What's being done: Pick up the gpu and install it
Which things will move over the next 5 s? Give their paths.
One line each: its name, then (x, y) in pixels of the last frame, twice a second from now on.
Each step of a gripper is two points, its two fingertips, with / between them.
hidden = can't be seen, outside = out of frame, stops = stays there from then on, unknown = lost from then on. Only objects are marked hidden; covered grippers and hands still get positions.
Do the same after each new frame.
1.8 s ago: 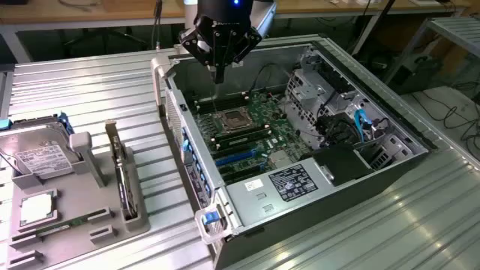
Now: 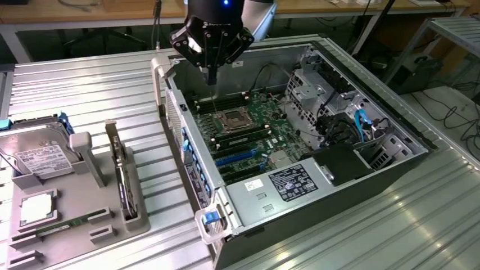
gripper: (211, 81)/(211, 81) (209, 82)/(209, 82) (207, 82)/(207, 82) (205, 83)/(204, 83) (203, 83)/(202, 83) (200, 84)/(199, 84) (197, 84)/(197, 84) (195, 85)/(195, 85) (193, 85)/(192, 85) (191, 86)/(190, 86) (188, 86)/(188, 86)

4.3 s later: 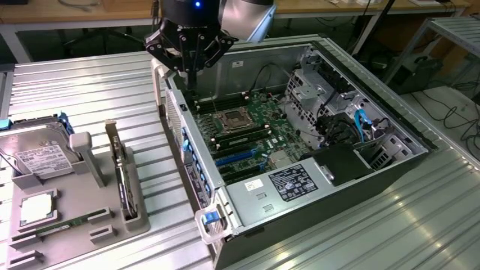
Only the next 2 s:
gripper: (191, 86)/(191, 86) (189, 86)/(189, 86) (186, 87)/(186, 87) (183, 88)/(183, 88) (180, 88)/(180, 89)

